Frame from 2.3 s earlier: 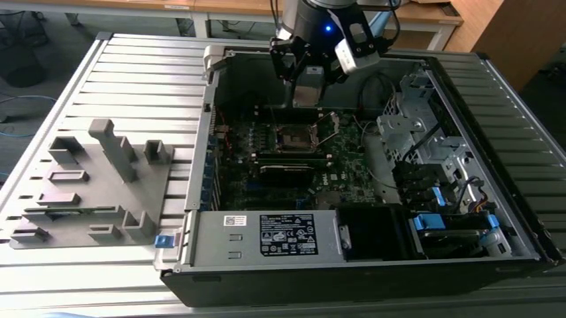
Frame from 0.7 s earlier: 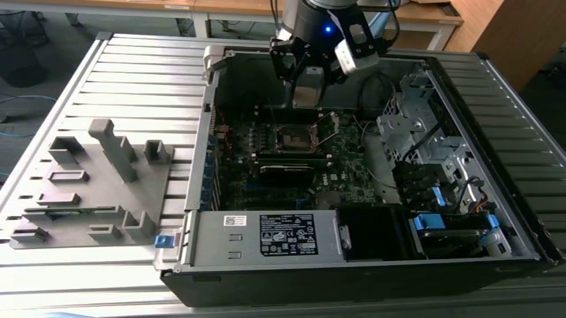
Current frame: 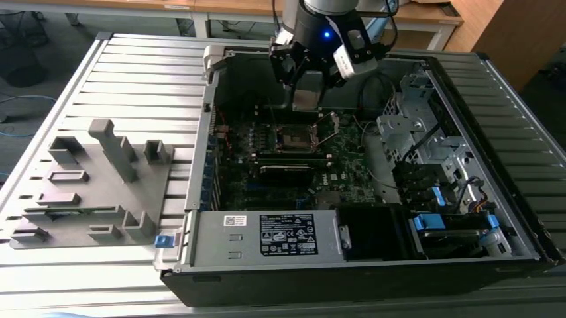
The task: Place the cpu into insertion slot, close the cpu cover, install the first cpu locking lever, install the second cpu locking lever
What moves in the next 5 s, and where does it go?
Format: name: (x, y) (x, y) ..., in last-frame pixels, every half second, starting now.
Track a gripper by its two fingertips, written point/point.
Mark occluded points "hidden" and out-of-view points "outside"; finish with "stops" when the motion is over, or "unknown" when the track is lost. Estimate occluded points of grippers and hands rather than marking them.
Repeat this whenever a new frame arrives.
square silver CPU: (305, 101) (305, 103) (304, 107) (304, 110) (303, 112) (302, 115) (302, 118) (302, 120) (301, 122) stops
gripper: (316, 100)/(293, 99) (315, 102)/(293, 101) (315, 105)/(293, 105) (315, 108)/(292, 107) (314, 110)/(292, 109) (314, 113)/(292, 113) (313, 116)/(292, 116) (313, 117)/(292, 117) (313, 120)/(291, 120) stops

